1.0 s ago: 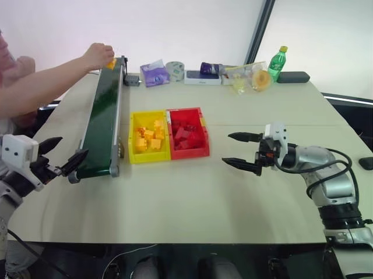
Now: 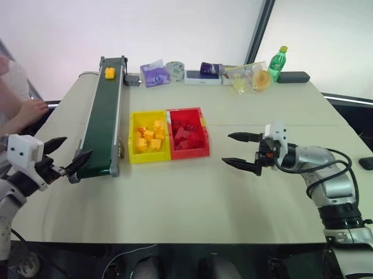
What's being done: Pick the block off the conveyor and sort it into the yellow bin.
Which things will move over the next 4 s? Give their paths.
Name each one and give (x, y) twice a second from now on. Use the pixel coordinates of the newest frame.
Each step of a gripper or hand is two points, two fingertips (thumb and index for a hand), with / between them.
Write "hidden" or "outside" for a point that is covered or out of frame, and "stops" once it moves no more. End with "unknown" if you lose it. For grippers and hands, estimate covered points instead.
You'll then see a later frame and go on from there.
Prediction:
yellow-orange toy block: (110, 73) (109, 81) (107, 90) (105, 99) (104, 110) (103, 122) (99, 136) (107, 133) (119, 119)
left gripper: (67, 137)/(93, 150) (72, 136)/(100, 147) (71, 138)/(97, 145) (69, 134)/(95, 140) (62, 124)/(91, 127) (69, 130)/(99, 132) (85, 137)/(108, 137) (99, 132)/(112, 131) (112, 119)/(125, 118)
hand on the right: (45, 103)/(48, 106) (43, 116)/(47, 118) (42, 122)/(47, 122) (40, 124)/(45, 124) outside outside (40, 125)/(44, 125) stops

